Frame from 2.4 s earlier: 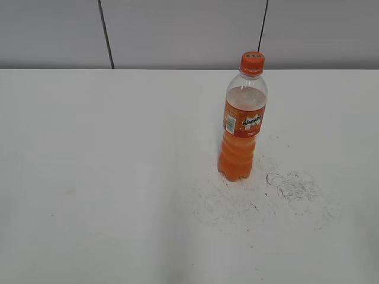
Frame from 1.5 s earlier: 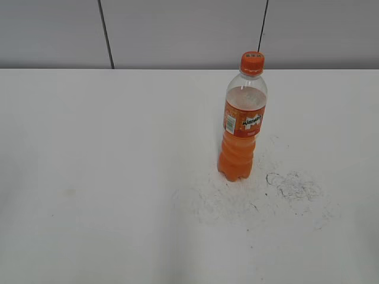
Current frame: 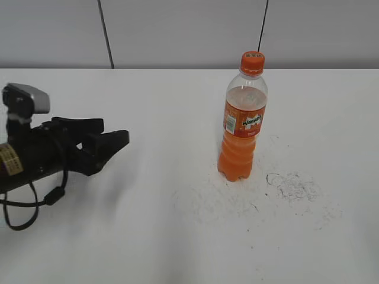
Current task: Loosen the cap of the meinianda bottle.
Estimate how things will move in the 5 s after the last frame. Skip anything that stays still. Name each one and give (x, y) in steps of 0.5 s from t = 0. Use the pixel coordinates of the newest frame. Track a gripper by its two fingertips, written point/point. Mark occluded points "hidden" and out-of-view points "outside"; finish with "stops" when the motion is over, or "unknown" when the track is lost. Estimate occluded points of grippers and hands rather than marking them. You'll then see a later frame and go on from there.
robot's left gripper: (104, 123)/(126, 135) (161, 124)/(172, 141) (186, 129)/(190, 147) (206, 138)/(213, 160) (227, 141)/(233, 165) (243, 147)/(250, 173) (247, 144)/(256, 167) (248, 144)/(257, 164) (249, 144)/(257, 164) (251, 145)/(257, 168) (250, 145)/(257, 168)

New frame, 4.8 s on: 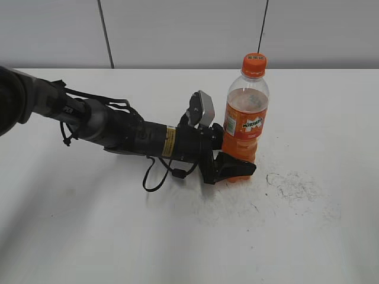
robot's right gripper: outside (345, 31)/(369, 46) (262, 20)/(294, 24) (243, 30)/(274, 30) (234, 56)/(263, 55) (246, 58)/(276, 56) (238, 73)/(267, 72) (240, 69)/(258, 68) (244, 73)/(257, 68) (246, 76)/(256, 66) (234, 66)/(260, 65)

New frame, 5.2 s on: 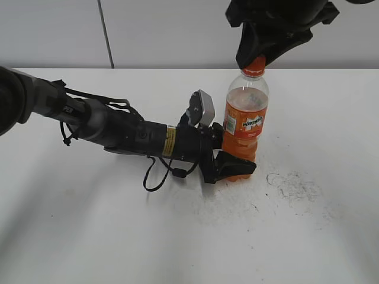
robot's right gripper: (240, 66)/(256, 65) (247, 75)/(252, 64) (232, 69)/(262, 62) (245, 67)/(260, 65) (255, 74)/(257, 62) (238, 65)/(272, 62) (247, 67)/(258, 60) (248, 70)/(261, 54) (244, 61)/(262, 61) (251, 68)/(256, 57) (235, 60)/(265, 54)

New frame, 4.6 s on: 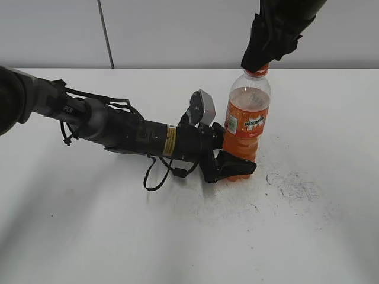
orange bottle cap: (256, 62) (255, 61) (254, 60) (253, 61) (254, 61) (251, 62) (254, 61) (252, 59) (250, 57) (250, 51) (272, 29)
robot's right gripper: (251, 69)/(255, 57) (238, 62)/(269, 61) (248, 68)/(261, 63) (239, 70)/(252, 52) (243, 66)/(259, 65) (243, 73)/(247, 61) (236, 68)/(256, 66) (254, 70)/(259, 58) (243, 70)/(244, 57) (245, 73)/(243, 59) (255, 42)/(260, 29)

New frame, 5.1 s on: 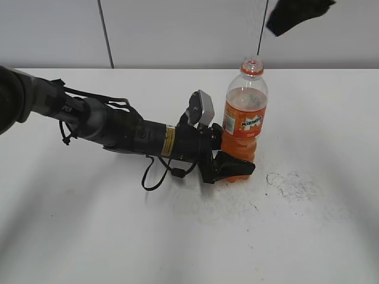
orange bottle cap: (281, 21) (314, 112) (313, 159) (308, 169) (307, 175) stops
robot's left gripper: (250, 147)/(256, 169) (250, 147)/(256, 168) (250, 147)/(256, 168) (250, 147)/(256, 168) (250, 149)/(256, 170) (233, 154)/(238, 178) (203, 142)/(207, 165) (170, 101)/(184, 118) (121, 100)/(145, 112) (90, 114)/(124, 121) (31, 109)/(73, 120)
robot's right gripper: (272, 33)/(280, 23) (323, 125)/(337, 122) (298, 168)/(311, 168) (296, 173)/(310, 173) (293, 175)/(313, 175) (296, 154)/(321, 154) (300, 146)/(325, 146) (311, 134)/(337, 133) (328, 131)/(356, 130) (343, 139)/(370, 138) outside

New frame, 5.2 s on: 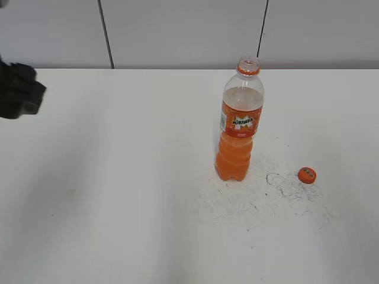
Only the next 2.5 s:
robot's left gripper: outside/(38, 108) outside outside stops

